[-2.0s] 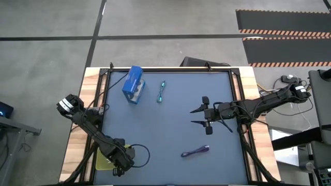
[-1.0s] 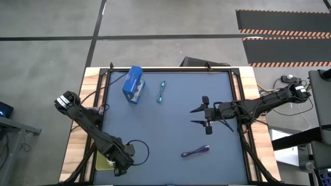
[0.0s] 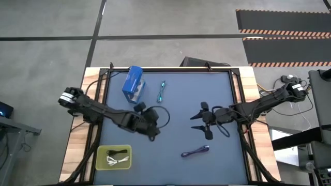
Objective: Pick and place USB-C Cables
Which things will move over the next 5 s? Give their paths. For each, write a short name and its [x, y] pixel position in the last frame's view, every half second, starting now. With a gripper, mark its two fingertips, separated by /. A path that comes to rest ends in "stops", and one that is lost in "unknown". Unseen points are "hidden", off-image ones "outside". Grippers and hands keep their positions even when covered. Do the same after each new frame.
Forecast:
purple coiled USB-C cable: [195, 151] [195, 151] [195, 151] [195, 151] [195, 151] [195, 151] [195, 151] [195, 152] [195, 153] [193, 149] [196, 145]
robot's left gripper: [156, 114]/[158, 117] [160, 110]/[162, 113] [163, 103]/[165, 105] [163, 102]/[165, 105] [163, 102]/[165, 105] [163, 104]/[166, 107] [166, 108]/[168, 111] [170, 114]/[172, 118] [173, 119]/[175, 123] stops
robot's right gripper: [191, 127]/[190, 120] [189, 128]/[188, 121] [189, 125]/[189, 117] [193, 138]/[191, 131] [200, 153]/[198, 146] [198, 157]/[197, 150] [197, 156]/[195, 149] [196, 156]/[195, 150] [195, 155]/[195, 154] [195, 150]/[195, 150] [194, 147]/[193, 147]

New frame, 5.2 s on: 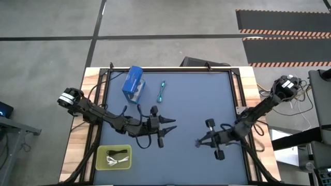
purple coiled USB-C cable: [198, 143] [196, 134] [195, 128] [195, 126] [195, 125] [195, 125] [191, 127] [172, 135] [153, 143] [144, 141] [141, 140]
robot's left gripper: [176, 121]/[177, 125] [180, 127]/[181, 131] [187, 130]/[188, 135] [192, 126]/[193, 130] [195, 125]/[197, 129] [196, 128]/[196, 128] [193, 131]/[193, 131] [163, 138]/[163, 139] [148, 149]/[148, 150] [136, 142]/[136, 143] [136, 142]/[137, 143]
robot's right gripper: [197, 144]/[197, 143] [197, 131]/[197, 130] [194, 128]/[194, 128] [194, 128]/[194, 128] [192, 126]/[192, 125] [192, 127]/[192, 125] [197, 127]/[196, 119] [201, 125]/[200, 117] [197, 129]/[196, 122] [197, 128]/[196, 120] [200, 113]/[200, 109]

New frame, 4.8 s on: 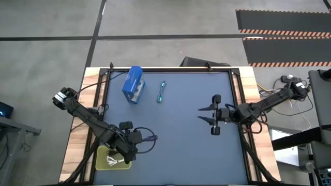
purple coiled USB-C cable: [143, 140] [137, 139] [126, 144] [115, 152] stops
robot's left gripper: [137, 142]/[137, 143] [128, 142]/[128, 142] [117, 143]/[117, 144] [105, 153]/[105, 153] [104, 152]/[104, 152] [105, 151]/[104, 152] [108, 155]/[108, 156] [108, 151]/[108, 153] [107, 150]/[107, 154] [105, 156]/[105, 161] [118, 162]/[120, 166]

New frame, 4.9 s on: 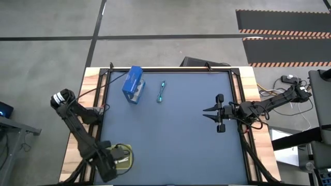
teal coiled USB-C cable: [161, 91] [161, 91] [161, 91] [161, 91] [161, 91] [161, 91] [161, 91] [161, 91] [162, 91] [167, 92] [174, 93]
robot's left gripper: [112, 163]/[113, 167] [148, 148]/[150, 151] [172, 115]/[174, 118] [168, 97]/[171, 99] [162, 93]/[165, 94] [159, 94]/[162, 96] [159, 95]/[162, 96] [158, 95]/[164, 97] [159, 96]/[163, 98] [162, 97]/[162, 97] [166, 96]/[167, 96]

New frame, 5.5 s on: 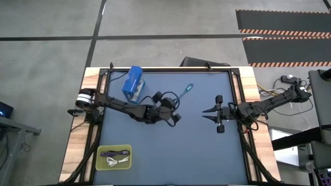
teal coiled USB-C cable: [182, 95] [187, 102] [192, 132] [183, 142] [153, 145] [131, 149] [115, 158] stops
robot's left gripper: [177, 99]/[177, 100] [179, 107]/[179, 108] [183, 132]/[183, 133] [173, 142]/[173, 143] [145, 145]/[145, 146] [122, 149]/[122, 150] [103, 158]/[103, 159] [102, 161]/[102, 162] [105, 163]/[105, 164] [106, 162]/[106, 163] [105, 160]/[105, 163]

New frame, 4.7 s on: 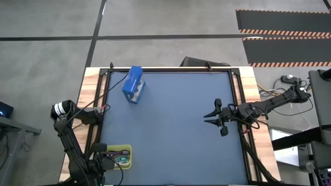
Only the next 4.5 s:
robot's left gripper: [106, 161]/[106, 163] [104, 159]/[104, 164] [115, 160]/[116, 165] [155, 155]/[154, 160] [165, 135]/[165, 135] [153, 115]/[153, 115] [135, 111]/[135, 111] [125, 107]/[125, 107] [130, 110]/[130, 110] [131, 107]/[131, 107]
robot's right gripper: [205, 120]/[204, 117] [205, 120]/[204, 118] [205, 120]/[205, 117] [206, 119]/[205, 116] [203, 108]/[203, 107] [202, 98]/[202, 98] [202, 98]/[202, 98] [206, 101]/[206, 101] [213, 103]/[213, 103] [210, 104]/[210, 104]

